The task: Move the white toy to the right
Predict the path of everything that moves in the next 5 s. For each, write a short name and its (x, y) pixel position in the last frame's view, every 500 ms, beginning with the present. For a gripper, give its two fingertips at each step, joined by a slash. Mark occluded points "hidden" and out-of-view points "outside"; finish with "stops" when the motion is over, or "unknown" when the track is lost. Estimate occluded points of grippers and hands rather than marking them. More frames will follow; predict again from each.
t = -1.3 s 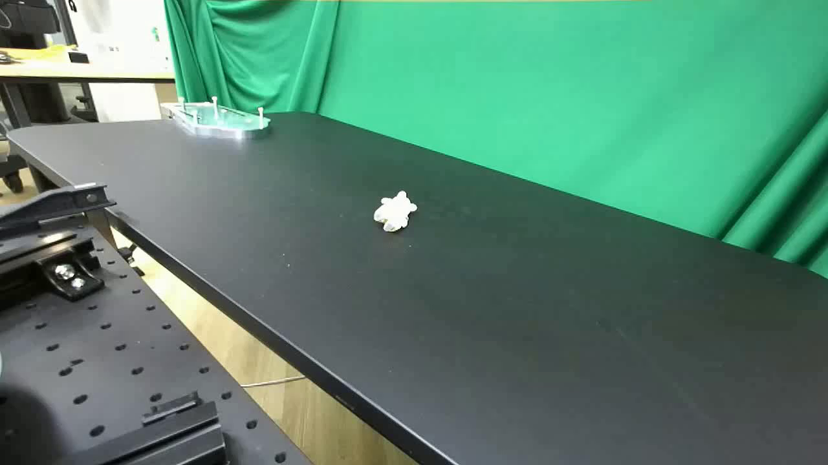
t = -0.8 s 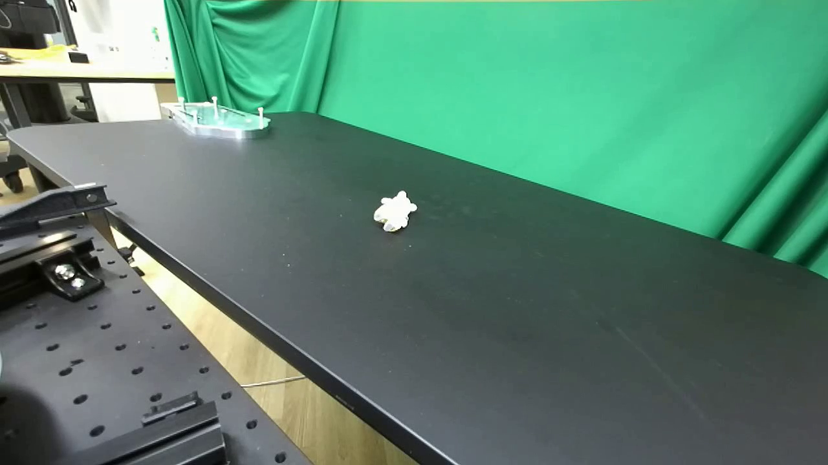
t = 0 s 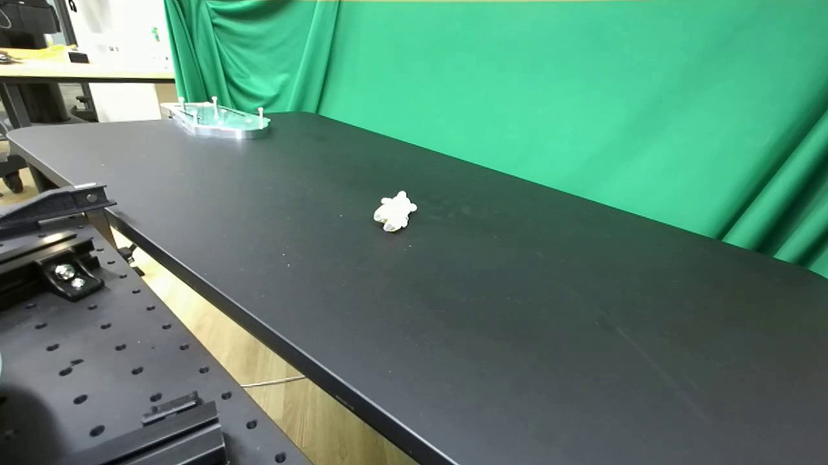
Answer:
black two-finger gripper: outside outside outside outside (429, 73)/(505, 67) (422, 96)/(492, 94) (415, 119)/(479, 123) (401, 151)/(461, 162) (388, 180)/(443, 199) (385, 196)/(428, 213) (398, 201)/(417, 211)

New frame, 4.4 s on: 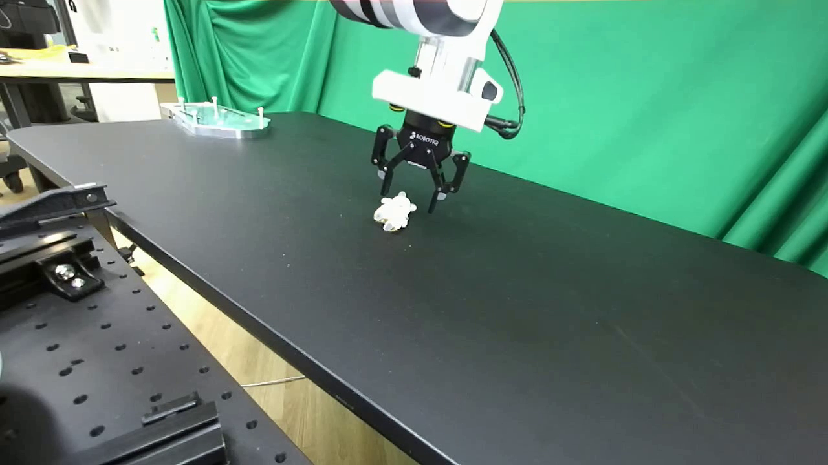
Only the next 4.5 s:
white plush toy: (395, 212) (399, 213) (414, 202) (430, 189) (447, 180) (468, 189) (489, 199) (488, 212) stops
black two-finger gripper: (383, 195)/(431, 213) (395, 202)/(416, 213) (410, 191)/(429, 202) (424, 178)/(443, 189) (440, 168)/(458, 180) (459, 180)/(479, 189) (479, 191)/(501, 199) (477, 200)/(506, 210) (463, 191)/(510, 203) (452, 178)/(506, 191)

